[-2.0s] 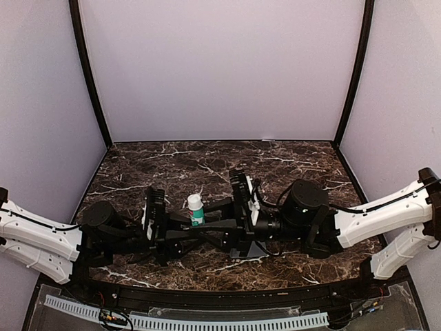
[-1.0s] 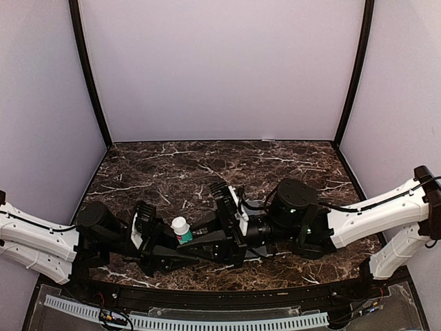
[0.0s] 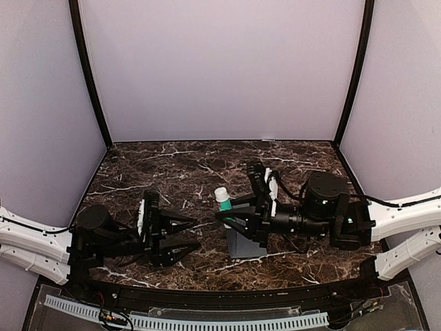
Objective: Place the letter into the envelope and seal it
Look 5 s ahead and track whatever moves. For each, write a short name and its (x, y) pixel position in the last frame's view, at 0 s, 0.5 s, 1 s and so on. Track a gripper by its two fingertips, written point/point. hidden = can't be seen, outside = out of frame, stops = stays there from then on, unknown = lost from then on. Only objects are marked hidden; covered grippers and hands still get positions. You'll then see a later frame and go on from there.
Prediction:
green and white glue stick: (225, 207) (238, 210) (236, 228) (236, 228) (237, 228) (238, 228) (241, 231) (244, 228) (243, 230) hidden hidden
small white glue cap: (174, 227) (174, 227) (174, 227) (174, 227) (175, 227) (177, 227) (189, 226) (199, 228) (204, 237) (208, 242) (209, 243)
left gripper: (198, 221)/(201, 245) (176, 230)/(170, 243) (171, 234)/(165, 248) (176, 238)/(170, 254) (178, 234)/(172, 250) (179, 231)/(173, 244) (188, 227)/(189, 234) (197, 226)/(200, 235) (201, 234)/(203, 244) (205, 239)/(205, 249) (207, 241)/(207, 250)
right gripper: (222, 204)/(216, 216) (237, 208)/(230, 217) (237, 225)/(230, 234) (237, 225)/(230, 234) (238, 225)/(231, 234) (240, 224)/(232, 234) (243, 228)/(236, 238) (245, 224)/(239, 234) (243, 228)/(239, 237) (237, 233)/(235, 242) (232, 238)/(230, 248)

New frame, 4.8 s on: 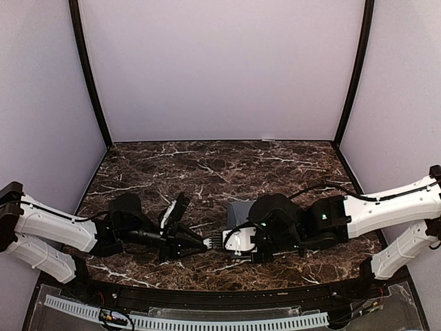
left gripper: (206, 241)/(207, 250) (208, 241)/(209, 250) (208, 241)/(209, 250) (208, 241)/(209, 250) (209, 242)/(209, 251) (210, 245)/(209, 253) (210, 247)/(209, 256) (211, 250)/(209, 258) (212, 251)/(209, 259) (212, 251)/(210, 260) (214, 255)/(212, 264)
right gripper: (232, 238)/(231, 248) (231, 239)/(229, 248) (231, 239)/(229, 249) (229, 239)/(228, 248) (227, 241)/(226, 250) (226, 244)/(225, 254) (225, 247)/(224, 257) (225, 250)/(224, 259) (225, 251)/(224, 261) (226, 252)/(224, 261) (229, 256)/(228, 266)

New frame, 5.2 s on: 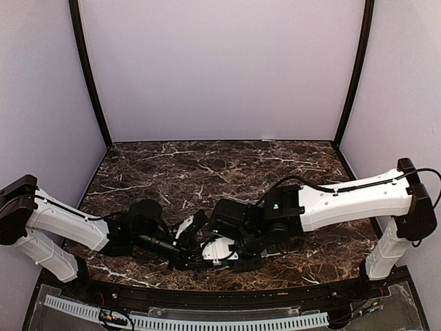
green and white glue stick: (225, 261) (226, 265) (223, 261) (216, 253) (244, 204) (279, 191) (289, 203) (288, 205) (285, 207) hidden hidden
small white glue cap: hidden (215, 263) (211, 258) (205, 247) (237, 197) (266, 174) hidden hidden hidden hidden hidden
left gripper: (214, 257)/(212, 265) (213, 260)/(212, 268) (211, 251)/(210, 259) (208, 234)/(208, 243) (197, 222)/(200, 234) (188, 212)/(196, 226) (184, 208)/(194, 222) (185, 210)/(196, 224) (201, 219)/(209, 229) (222, 225)/(225, 230) (229, 225)/(231, 229)
right gripper: (230, 258)/(229, 268) (230, 260)/(229, 272) (226, 256)/(223, 268) (220, 248)/(214, 260) (248, 202)/(240, 213) (281, 189)/(274, 197) (293, 201)/(284, 206) (293, 202)/(283, 207) (284, 202)/(276, 209) (265, 208)/(265, 219) (259, 212)/(261, 223)

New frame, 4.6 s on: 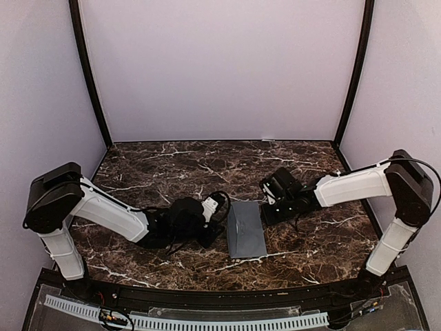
left gripper: (222, 225)/(225, 230) (230, 225)/(232, 229) (238, 225)/(240, 229) (238, 226)/(239, 230) (237, 226)/(238, 231) (240, 225)/(240, 230) (245, 221)/(244, 226) (244, 220)/(243, 225) (242, 219)/(241, 225) stops
right gripper: (263, 210)/(265, 221) (259, 213)/(261, 224) (254, 215)/(257, 226) (250, 220)/(253, 230) (246, 225)/(249, 235) (245, 228)/(249, 238) (247, 231)/(251, 241) (246, 229)/(249, 239) (243, 224)/(246, 235) (244, 232)/(247, 243) (238, 241)/(244, 253)

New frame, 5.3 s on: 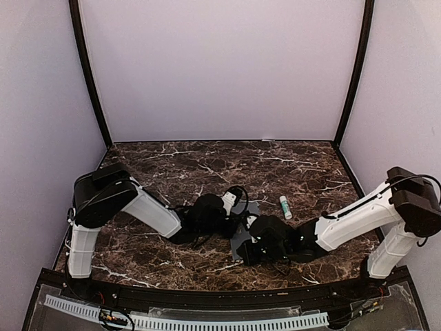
left gripper: (243, 217)/(241, 222) (242, 219)/(240, 223) (242, 220)/(240, 225) (241, 225)/(239, 230) (241, 220)/(240, 226) (240, 217)/(238, 223) (235, 221)/(234, 227) (239, 231)/(236, 237) (243, 235)/(240, 243) (244, 237)/(242, 246) (241, 233)/(239, 240)
right gripper: (238, 251)/(245, 263) (245, 229)/(247, 241) (242, 230)/(243, 241) (243, 230)/(244, 241) (243, 235)/(245, 247) (242, 237)/(245, 250) (240, 230)/(243, 244) (240, 227)/(242, 238) (245, 225)/(247, 237) (248, 225)/(250, 237) (247, 217)/(250, 230)

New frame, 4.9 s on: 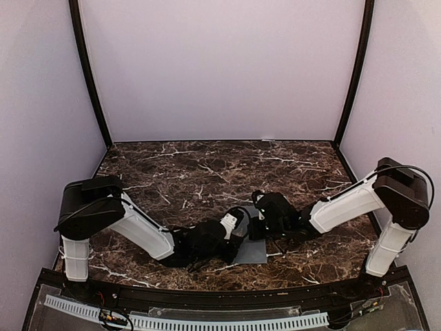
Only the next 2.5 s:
left gripper: (243, 238)/(240, 246) (234, 217)/(233, 225) (173, 173)/(171, 183) (137, 179)/(136, 190) (118, 183)/(120, 195) (120, 179)/(122, 192)
right gripper: (249, 227)/(251, 239) (243, 190)/(247, 204) (288, 152)/(291, 171) (314, 170)/(314, 184) (332, 190)/(330, 201) (330, 186)/(328, 197)

